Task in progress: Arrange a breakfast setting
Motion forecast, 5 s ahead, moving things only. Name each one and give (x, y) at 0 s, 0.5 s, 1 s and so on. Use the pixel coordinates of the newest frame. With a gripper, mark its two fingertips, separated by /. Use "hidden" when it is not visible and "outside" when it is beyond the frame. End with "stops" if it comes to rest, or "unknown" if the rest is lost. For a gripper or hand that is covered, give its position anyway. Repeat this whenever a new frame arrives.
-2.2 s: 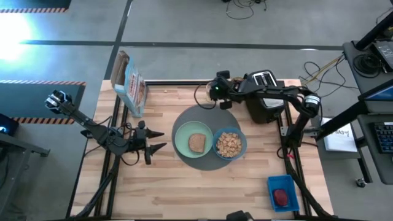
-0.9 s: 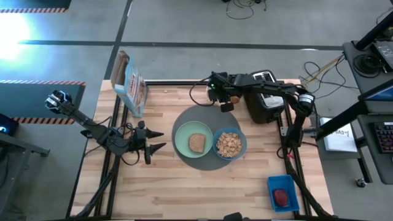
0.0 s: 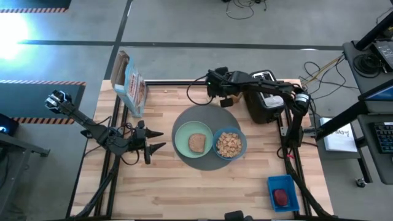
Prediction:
spoon with purple handle: hidden hidden hidden hidden hidden hidden (227, 128) hidden (208, 171) (213, 175) (219, 180)
robot's right gripper: (221, 87)/(220, 85) (223, 92)/(222, 89) (223, 91)/(222, 88) (223, 87)/(223, 87) (226, 87)/(226, 87) (223, 104)/(223, 104) (230, 128)/(230, 128) (232, 142)/(232, 142) (216, 166)/(216, 166) (217, 180)/(217, 179) (230, 182)/(230, 182)

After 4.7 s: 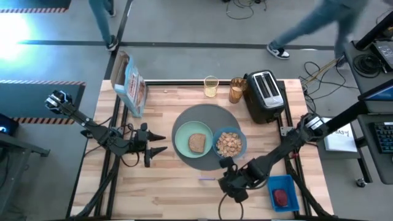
spoon with purple handle: (216, 179) (221, 180) (225, 182) hidden hidden (228, 183) hidden (240, 182) hidden (244, 189) (245, 190)
robot's right gripper: (223, 181)/(223, 181) (234, 182)/(234, 182) (241, 185)/(241, 180) (229, 186)/(233, 183) (220, 185)/(222, 181) (219, 186)/(220, 181) (224, 184)/(224, 183) (238, 190)/(238, 190) (246, 197)/(246, 197) (241, 192)/(241, 192) (239, 196)/(239, 196)

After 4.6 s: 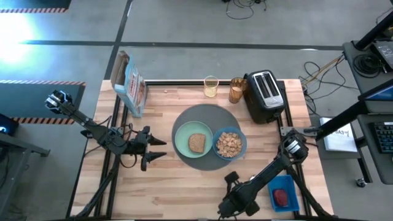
spoon with purple handle: (244, 189) (245, 190) (246, 191) (246, 191) (247, 191) (248, 189) (246, 184) (251, 176) (250, 164) (249, 151) (249, 153)
robot's right gripper: (241, 192)/(241, 192) (238, 199)/(238, 198) (239, 207)/(239, 207) (238, 211)/(244, 212) (238, 204)/(245, 206) (242, 198)/(248, 199) (246, 194)/(248, 194) (251, 184)/(252, 184) (254, 166)/(255, 166) (251, 158)/(251, 158) (248, 160)/(249, 160)

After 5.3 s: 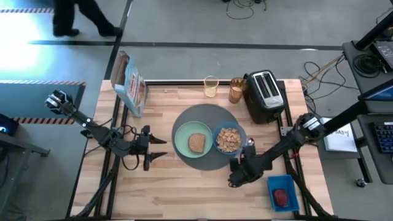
robot's right gripper: (247, 162)/(250, 162) (252, 167)/(254, 167) (257, 162)/(257, 162) (255, 156)/(255, 156) (249, 163)/(249, 163) (241, 163)/(246, 163) (235, 156)/(241, 157) (236, 158)/(242, 159) (240, 163)/(246, 163) (244, 165)/(246, 165) (246, 163)/(248, 163)

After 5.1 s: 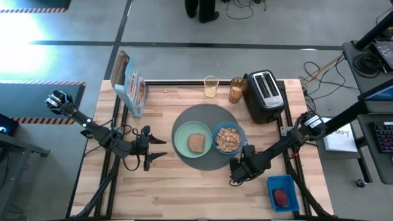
blue plastic bin: (283, 193) (283, 193) (283, 193) (283, 193) (283, 193) (283, 193) (283, 191) (283, 190) (282, 189) (277, 182) (274, 177)
robot's right gripper: (246, 162)/(248, 161) (246, 155)/(248, 155) (243, 155)/(248, 154) (243, 171)/(250, 170) (260, 197)/(267, 196) (276, 201)/(285, 199) (278, 202)/(286, 200) (284, 198)/(291, 194) (284, 197)/(292, 193) (277, 185)/(284, 181) (274, 181)/(279, 178)

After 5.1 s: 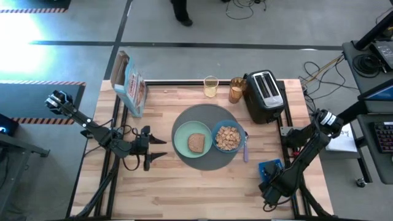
blue plastic bin: (274, 177) (273, 177) (271, 177) (271, 177) (272, 177) (273, 177) (272, 181) (274, 188) (277, 193) (281, 202) (282, 203)
robot's right gripper: (274, 181)/(278, 179) (275, 187)/(278, 185) (268, 180)/(268, 180) (268, 180)/(272, 178) (265, 180)/(271, 173) (265, 177)/(271, 170) (264, 181)/(271, 174) (265, 188)/(272, 181) (269, 196)/(276, 188) (267, 200)/(273, 191) (268, 202)/(273, 192)

